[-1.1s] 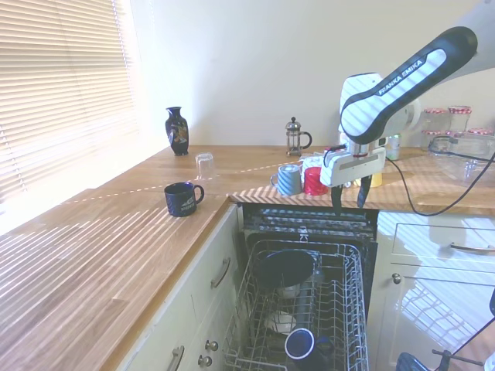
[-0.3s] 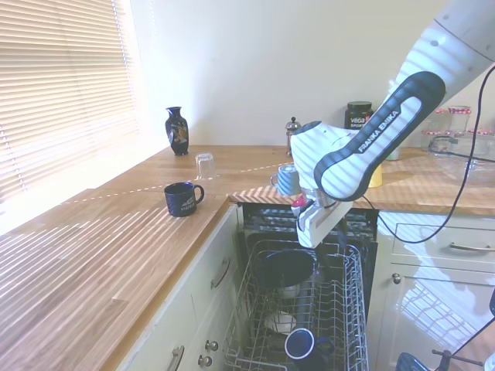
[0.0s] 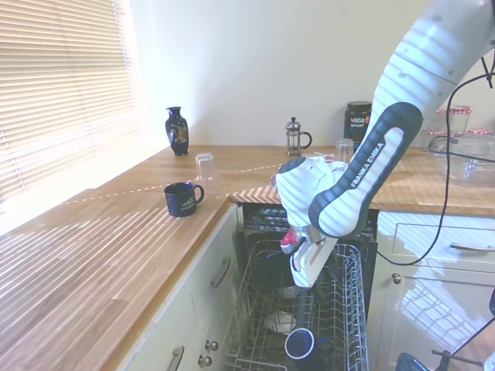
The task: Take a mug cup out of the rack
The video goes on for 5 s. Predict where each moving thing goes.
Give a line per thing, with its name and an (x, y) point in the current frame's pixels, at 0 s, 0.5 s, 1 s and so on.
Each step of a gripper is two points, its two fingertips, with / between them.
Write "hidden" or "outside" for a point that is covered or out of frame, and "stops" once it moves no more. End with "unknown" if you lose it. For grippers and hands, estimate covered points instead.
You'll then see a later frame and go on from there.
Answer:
dark blue mug with white rim: (309, 352) (309, 352) (309, 352) (309, 352) (309, 352) (309, 352) (309, 352) (306, 347) (301, 337) (297, 310) (293, 259)
gripper: (334, 282)/(323, 306) (327, 308)/(325, 334) (324, 329)/(327, 355) (325, 339)/(329, 365) (328, 347)/outside (327, 348)/outside (330, 350)/(332, 368) (328, 352)/(329, 360) (323, 346)/(323, 346) (314, 308)/(314, 308) (311, 260)/(311, 261)

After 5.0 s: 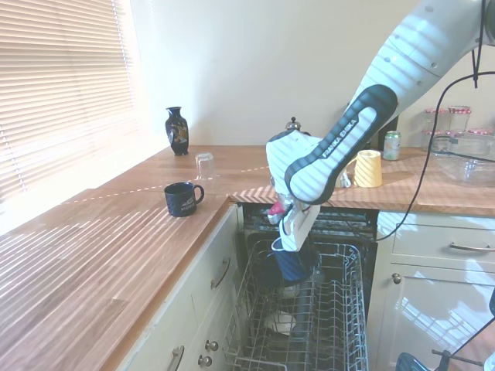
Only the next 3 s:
dark blue mug with white rim: (293, 259) (312, 205) (336, 181) (335, 181) (334, 181) stops
gripper: (311, 260)/(311, 261) (328, 211)/(328, 211) (350, 189)/(350, 189) (351, 188)/(351, 188) (346, 189)/(346, 189) (345, 189)/(344, 189) (343, 190)/(341, 191)

